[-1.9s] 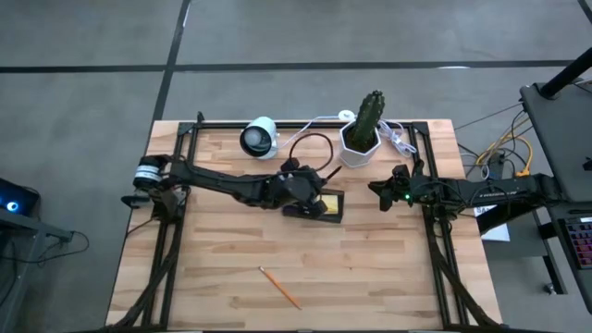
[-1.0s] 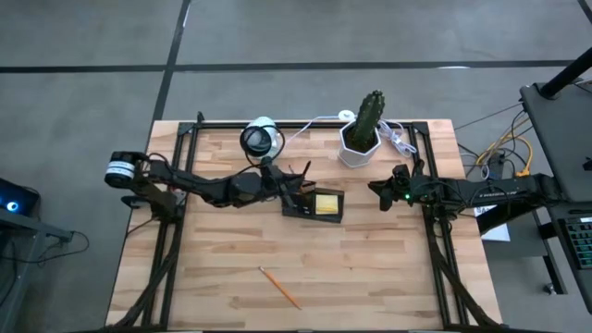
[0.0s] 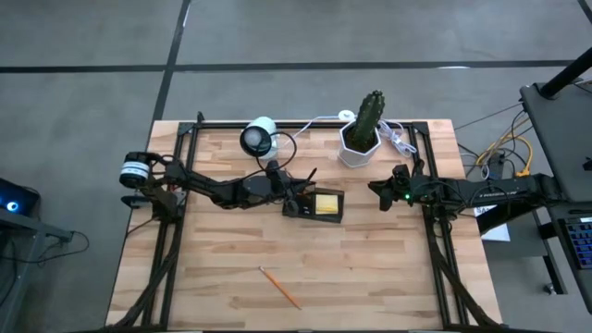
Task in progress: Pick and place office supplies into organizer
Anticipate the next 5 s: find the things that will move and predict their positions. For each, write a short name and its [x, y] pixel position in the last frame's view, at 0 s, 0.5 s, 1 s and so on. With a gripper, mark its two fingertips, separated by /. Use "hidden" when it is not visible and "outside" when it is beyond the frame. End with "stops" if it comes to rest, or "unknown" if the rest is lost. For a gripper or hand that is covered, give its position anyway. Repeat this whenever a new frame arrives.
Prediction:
robot's left gripper: [307, 182]/[308, 183] [306, 178]/[309, 185] [311, 175]/[314, 181] [313, 166]/[320, 180] [318, 171]/[325, 183] [317, 170]/[324, 180] [321, 172]/[322, 174] [323, 170]/[324, 171] [331, 172]/[331, 172] [325, 173]/[325, 174] [321, 176]/[321, 177]

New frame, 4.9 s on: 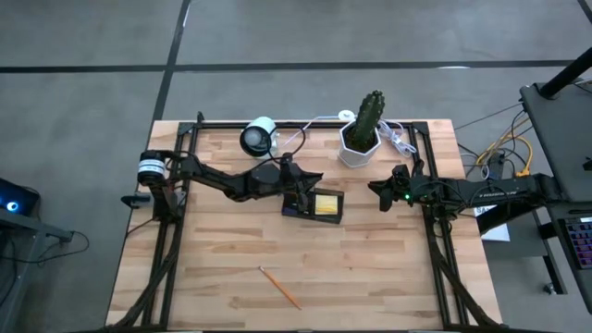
robot's left gripper: [321, 176]/[321, 177] [319, 177]/[320, 178] [319, 176]/[322, 181] [321, 163]/[325, 174] [305, 153]/[305, 164] [270, 161]/[267, 170] [249, 168]/[249, 168] [225, 168]/[225, 169] [197, 162]/[197, 162] stops
robot's right gripper: [367, 185]/[368, 184] [367, 185]/[368, 184] [367, 185]/[368, 184] [367, 185]/[368, 184] [365, 189]/[366, 188] [370, 189]/[369, 187] [356, 196]/[356, 194] [320, 223]/[321, 219] [288, 257]/[294, 244] [270, 276]/[278, 263] [268, 283]/[279, 275]

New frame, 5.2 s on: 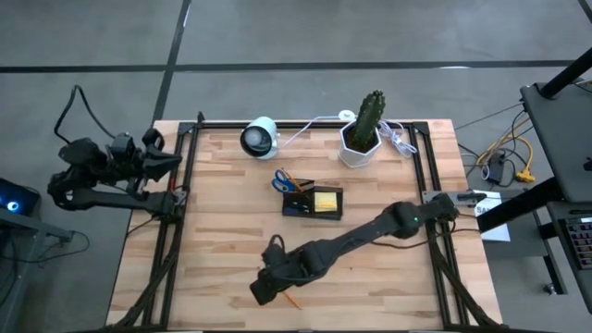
robot's right gripper: [266, 285]/[277, 278] [259, 280]/[269, 272] [258, 293]/[267, 284] [275, 299]/[284, 290] [287, 308]/[296, 298] [281, 314]/[288, 303] [244, 304]/[249, 291] [258, 285]/[264, 273] [259, 280]/[265, 269] [271, 294]/[275, 281] [243, 269]/[246, 260]

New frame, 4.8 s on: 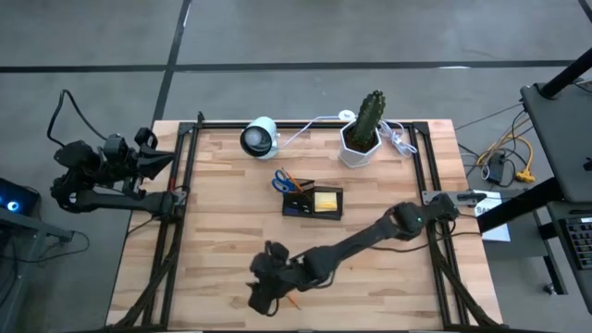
robot's left gripper: [187, 158]/[187, 159] [195, 162]/[195, 162] [225, 164]/[225, 164] [267, 163]/[268, 168] [303, 184]/[302, 195] [295, 238]/[292, 248] [276, 274]/[271, 283] [270, 273]/[265, 283] [275, 274]/[270, 283] [274, 272]/[269, 280] [275, 277]/[269, 285]
robot's right gripper: [250, 286]/[255, 273] [253, 237]/[253, 237] [330, 212]/[330, 212] [378, 198]/[378, 198] [389, 187]/[389, 187] stops

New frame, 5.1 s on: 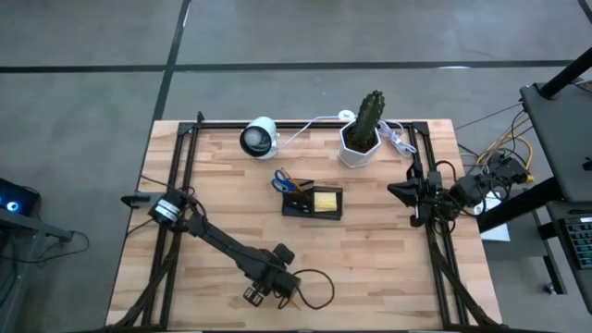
orange pencil: [280, 289] [279, 289] [277, 289] [276, 287] [278, 278] [289, 234] [308, 197] [318, 182] [317, 172] [311, 171] [310, 169]
robot's left gripper: [276, 276]/[270, 285] [274, 278]/[268, 286] [271, 283]/[270, 284] [271, 280]/[271, 280] [271, 274]/[271, 274] [292, 243]/[292, 243] [314, 200]/[314, 200] [314, 184]/[314, 184] [312, 176]/[312, 176] [307, 178]/[307, 178] [306, 180]/[306, 180]

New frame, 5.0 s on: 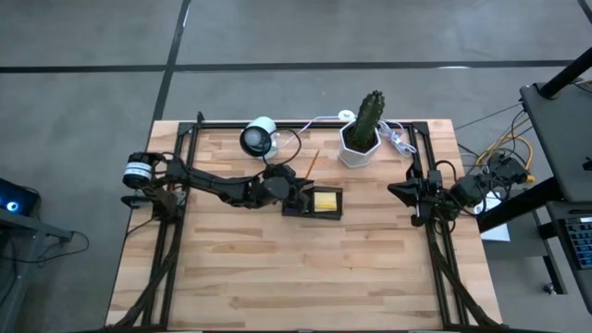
orange pencil: [310, 169] [312, 175] [310, 176] [310, 177] [311, 180] stops
robot's left gripper: [306, 180]/[306, 180] [306, 181]/[306, 182] [303, 183]/[304, 184] [305, 184]/[305, 185] [305, 186]/[306, 187] [305, 184]/[309, 190] [307, 180]/[311, 186] [313, 173]/[318, 184] [322, 176]/[328, 189] [322, 171]/[328, 183] [323, 172]/[327, 180]

